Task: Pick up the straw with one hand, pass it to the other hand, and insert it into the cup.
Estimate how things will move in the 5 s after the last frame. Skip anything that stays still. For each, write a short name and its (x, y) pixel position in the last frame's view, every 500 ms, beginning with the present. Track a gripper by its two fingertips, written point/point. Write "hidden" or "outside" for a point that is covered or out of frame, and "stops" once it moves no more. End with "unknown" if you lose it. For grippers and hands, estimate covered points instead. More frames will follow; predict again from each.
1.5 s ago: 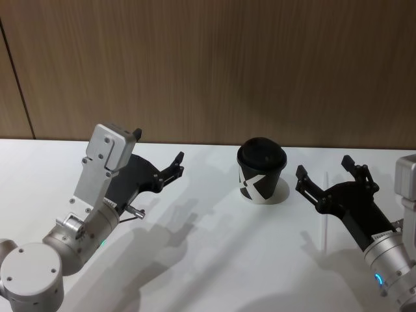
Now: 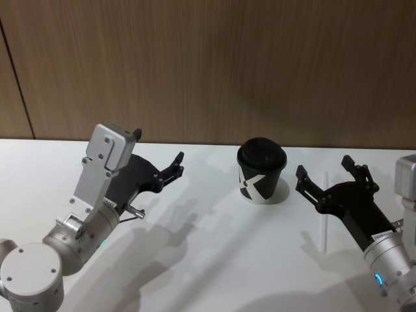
right gripper: (300, 168)/(346, 158) (299, 170)/(345, 159) (298, 172)/(343, 159) (302, 182)/(345, 172) (305, 194)/(348, 185) (308, 206)/(350, 198) (311, 219)/(353, 211) (312, 227)/(354, 219) (309, 229)/(350, 219) (308, 231)/(348, 220) (308, 234)/(348, 222)

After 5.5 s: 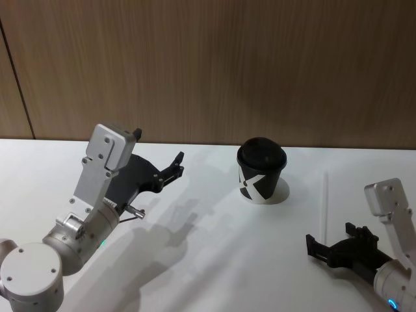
white straw: (325, 213) (325, 213) (328, 212) (322, 209) (316, 206) (311, 203) (334, 176) (345, 151) (340, 130) (323, 119) (301, 115)
right gripper: (309, 237)/(348, 225) (312, 237)/(345, 226) (321, 234)/(337, 228) (325, 231)/(338, 227) (330, 228)/(338, 226) (334, 226)/(338, 224) (362, 205)/(366, 203) (380, 185)/(383, 182) (381, 166)/(384, 162) (369, 156)/(372, 152) (350, 153)/(353, 149)

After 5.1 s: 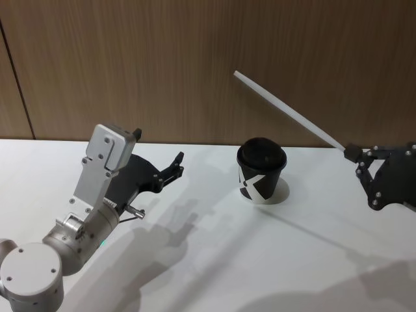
white straw: (296, 115) (288, 114) stops
left gripper: (138, 131)/(181, 153) (138, 131)/(181, 153) (138, 131)/(181, 153) (149, 133)/(191, 155) (160, 136)/(201, 157) (175, 134)/(213, 152) (195, 126)/(229, 137) (214, 117)/(244, 122) (232, 116)/(260, 115) (248, 112)/(275, 108) (257, 109)/(284, 103)
right gripper: (346, 152)/(349, 148) (339, 151)/(342, 147) stops

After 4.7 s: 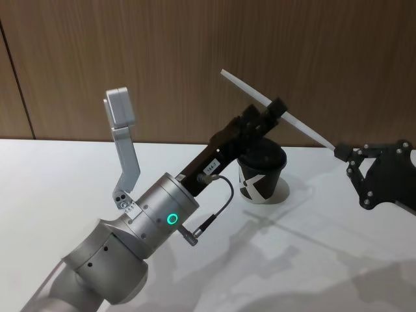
white straw: (285, 114) (285, 114) (285, 114) (285, 114) (285, 114) (285, 115) (286, 116) (282, 116) (268, 102) (254, 88) (253, 89)
left gripper: (254, 110)/(281, 104) (259, 109)/(286, 102) (264, 107)/(291, 100) (271, 105)/(292, 99) (278, 102)/(286, 101) (280, 103)/(282, 103) (280, 103)/(282, 103) (278, 102)/(279, 103) (266, 89)/(269, 91) (256, 77)/(258, 79) (256, 78)/(259, 80)
right gripper: (337, 151)/(339, 147) (337, 151)/(339, 147) (337, 151)/(339, 147) (337, 151)/(339, 147) (337, 151)/(339, 147) (337, 151)/(339, 147) (328, 156)/(341, 139) (320, 166)/(347, 128) (318, 170)/(350, 124) stops

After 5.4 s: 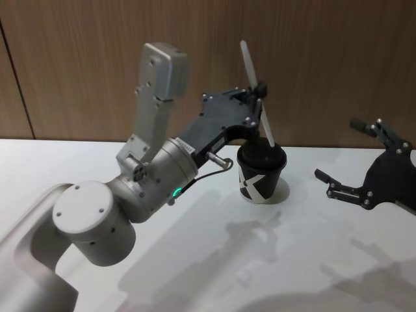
white straw: (258, 96) (273, 99) (274, 104) (276, 109) (265, 113) (254, 112) (259, 111) (265, 111) (266, 116) (267, 119) (269, 120)
left gripper: (261, 85)/(264, 86) (276, 89)/(279, 90) (278, 91)/(280, 92) (281, 96)/(284, 97) (270, 100)/(274, 101) (257, 100)/(260, 101) (261, 100)/(263, 102) (267, 101)/(270, 102) (269, 105)/(272, 106) (271, 107)/(274, 108) (273, 107)/(277, 108)

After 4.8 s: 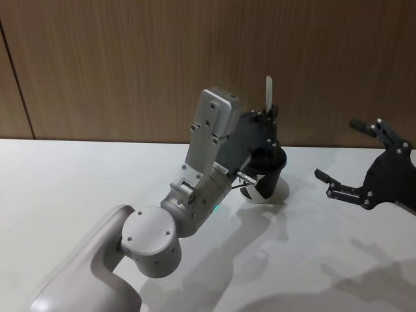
white straw: (268, 120) (269, 120) (270, 120) (271, 121) (271, 123) (270, 124) (268, 125) hidden hidden hidden (271, 159)
left gripper: (273, 107)/(276, 108) (274, 107)/(277, 108) (275, 107)/(278, 108) (275, 108)/(278, 109) (275, 109)/(279, 110) (272, 110)/(278, 112) (263, 108)/(281, 115) (255, 103)/(291, 119) (250, 101)/(294, 122) (244, 101)/(290, 122) (235, 101)/(281, 121)
right gripper: (317, 172)/(352, 122) (317, 172)/(352, 122) (317, 172)/(352, 122) (317, 172)/(352, 122) (317, 172)/(352, 122) (317, 172)/(352, 122) (317, 172)/(352, 122) (317, 172)/(352, 122) (317, 171)/(352, 121) (315, 154)/(352, 107) (312, 128)/(354, 84)

